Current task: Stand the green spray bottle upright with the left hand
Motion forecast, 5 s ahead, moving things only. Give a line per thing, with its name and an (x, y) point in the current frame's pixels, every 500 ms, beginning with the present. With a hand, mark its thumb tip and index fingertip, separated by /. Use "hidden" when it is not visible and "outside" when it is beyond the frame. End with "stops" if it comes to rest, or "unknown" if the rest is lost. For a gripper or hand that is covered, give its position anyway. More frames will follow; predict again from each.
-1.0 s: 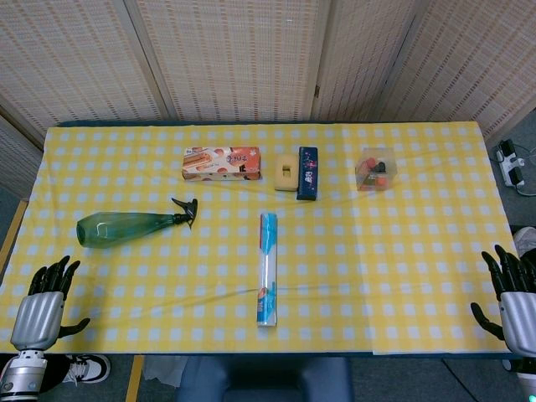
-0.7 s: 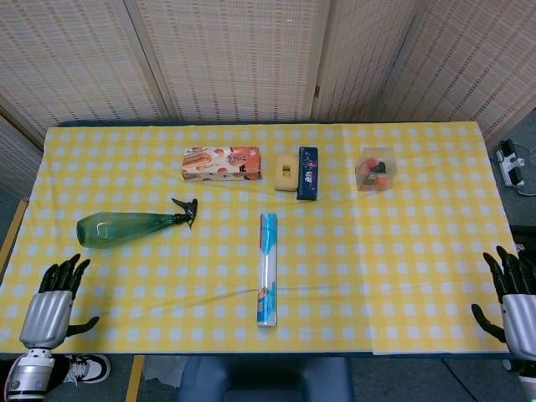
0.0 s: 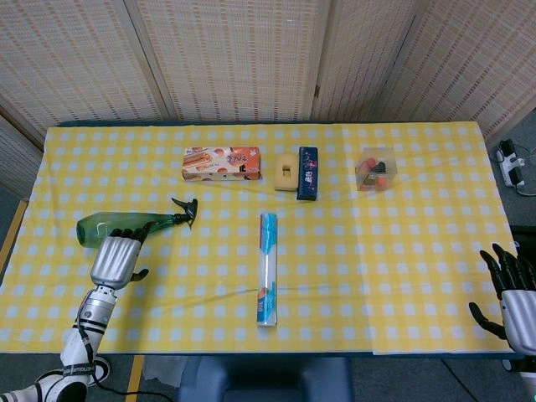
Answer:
green spray bottle: (131, 226) (131, 226) (131, 225) (130, 225) (122, 216) (121, 205) (117, 191) (103, 198) (100, 201) (100, 204) (97, 205)
left hand: (147, 271)/(154, 223) (147, 253)/(143, 217) (157, 234)/(151, 198) (157, 232)/(151, 197) (154, 226)/(149, 197) (150, 215)/(146, 188) (132, 196)/(125, 175) (102, 198)/(84, 178) (95, 198)/(74, 178) (100, 203)/(78, 182) (101, 211)/(66, 182)
right hand: (471, 304)/(482, 251) (481, 301)/(495, 248) (484, 301)/(499, 248) (489, 300)/(505, 247) (491, 299)/(510, 246) (490, 300)/(506, 247) (484, 303)/(499, 250) (480, 305)/(492, 251) stops

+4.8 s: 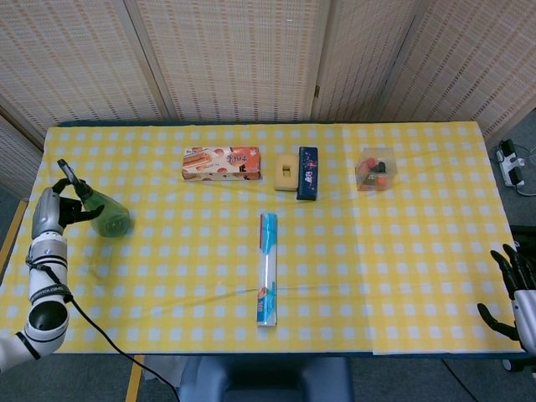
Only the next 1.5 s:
left hand: (103, 207)/(70, 180) (99, 217)/(59, 185) (63, 245)/(28, 203) (101, 314)/(99, 272)

